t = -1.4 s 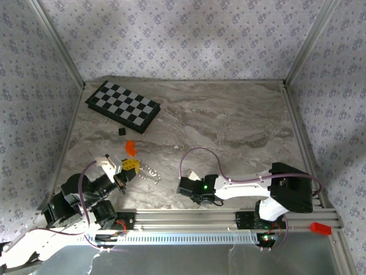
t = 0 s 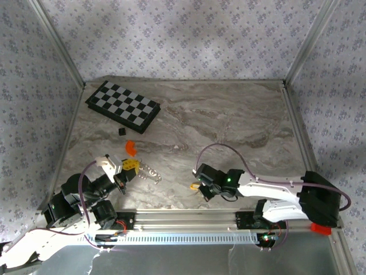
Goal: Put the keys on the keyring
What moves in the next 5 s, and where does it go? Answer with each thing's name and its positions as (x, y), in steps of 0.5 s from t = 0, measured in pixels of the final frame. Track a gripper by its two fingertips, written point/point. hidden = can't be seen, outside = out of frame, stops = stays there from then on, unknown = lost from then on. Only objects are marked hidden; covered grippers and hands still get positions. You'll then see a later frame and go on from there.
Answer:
metal keyring holder with rings: (148, 172) (148, 172) (148, 172) (148, 172) (148, 172) (148, 172) (148, 172) (148, 172) (149, 173) (154, 178) (160, 183)
key with yellow tag: (195, 188) (194, 188) (194, 188) (193, 188) (193, 188) (193, 188) (193, 188) (193, 188) (192, 188) (188, 184) (184, 181)
robot's left gripper: (138, 161)/(139, 162) (139, 161)/(139, 161) (139, 161)/(139, 161) (139, 161)/(139, 161) (139, 162)/(139, 162) (139, 162)/(139, 162) (139, 162)/(139, 162) (139, 162)/(139, 162) (139, 162)/(139, 162) (141, 163)/(142, 163) (154, 172)/(154, 172)
robot's right gripper: (203, 189)/(203, 189) (201, 188)/(201, 188) (199, 191)/(201, 189) (197, 192)/(206, 187) (198, 190)/(205, 186) (197, 190)/(202, 187) (197, 191)/(201, 188) (197, 191)/(200, 189) (198, 191)/(199, 190) (195, 186)/(196, 186) (186, 179)/(186, 179)

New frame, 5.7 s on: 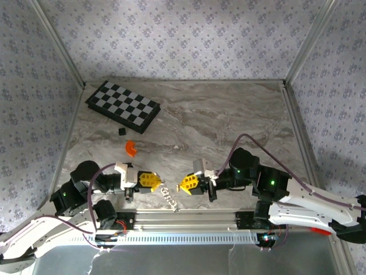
metal keyring holder with rings: (165, 192) (171, 192) (172, 191) (172, 188) stops
key with yellow tag: (178, 187) (178, 185) (177, 183) (175, 182) stops
robot's left gripper: (162, 180)/(162, 180) (169, 181)/(169, 181) (169, 180)/(169, 180) (169, 178)/(169, 178) stops
robot's right gripper: (181, 186)/(181, 186) (181, 183)/(181, 183) (180, 181)/(180, 181) (178, 180)/(178, 180) (177, 178)/(177, 178) (176, 178)/(176, 178) (175, 178)/(175, 178) (174, 178)/(174, 178) stops

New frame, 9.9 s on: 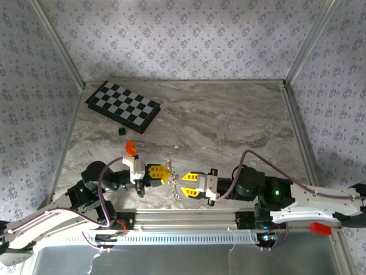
metal keyring holder with rings: (173, 180) (170, 185) (168, 188) (168, 190) (168, 190) (168, 190) (168, 190) (168, 189) (168, 188) (171, 187) (175, 186)
key with yellow tag: (176, 178) (172, 181) (170, 183) (170, 185) (169, 185) (169, 185) (168, 186) (167, 187) (168, 186) (171, 183) (176, 182)
robot's left gripper: (171, 171)/(171, 172) (165, 175)/(165, 175) (165, 179)/(165, 179) (165, 180)/(165, 180) (165, 181)/(165, 181) (165, 182)/(165, 182) (166, 181)/(166, 181) (166, 181)/(166, 181) (167, 181)/(167, 181) (162, 168)/(163, 178) (165, 170)/(166, 179)
robot's right gripper: (182, 187)/(183, 179) (182, 180)/(183, 172) (174, 185)/(175, 180) (171, 187)/(172, 179) (169, 186)/(170, 179) (168, 184)/(168, 180) (167, 183)/(168, 179) (168, 184)/(169, 180) (170, 182)/(170, 182) (176, 179)/(176, 179) (180, 176)/(180, 176)

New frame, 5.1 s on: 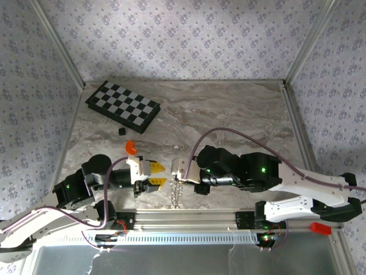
key with yellow tag: (177, 182) (177, 180) (177, 180) (175, 181) (171, 182) (173, 182) (177, 182) (181, 183) (183, 184) stops
robot's left gripper: (166, 169)/(167, 178) (171, 170)/(172, 177) (173, 171)/(174, 176) (173, 175)/(173, 175) (169, 175)/(169, 175) (172, 176)/(172, 176) (169, 170)/(170, 175) (174, 173)/(175, 179) (180, 174)/(180, 179) stops
robot's right gripper: (180, 177)/(180, 177) (179, 176)/(179, 175) (177, 176)/(177, 175) (176, 175)/(176, 175) (171, 179)/(172, 175) (174, 178)/(174, 177) (181, 177)/(181, 177) (184, 180)/(184, 179) stops

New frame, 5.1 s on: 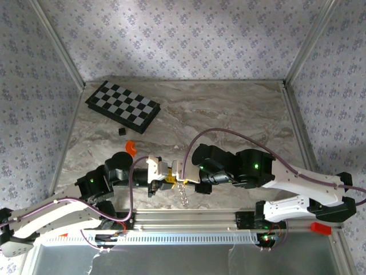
robot's right gripper: (184, 179)/(184, 178) (182, 179)/(182, 179) (181, 180)/(181, 175) (181, 182)/(181, 177) (181, 184)/(181, 181) (182, 180)/(182, 180) (183, 176)/(183, 176) (182, 178)/(182, 177) (181, 179)/(181, 176) (179, 182)/(179, 176) (180, 186)/(180, 179)

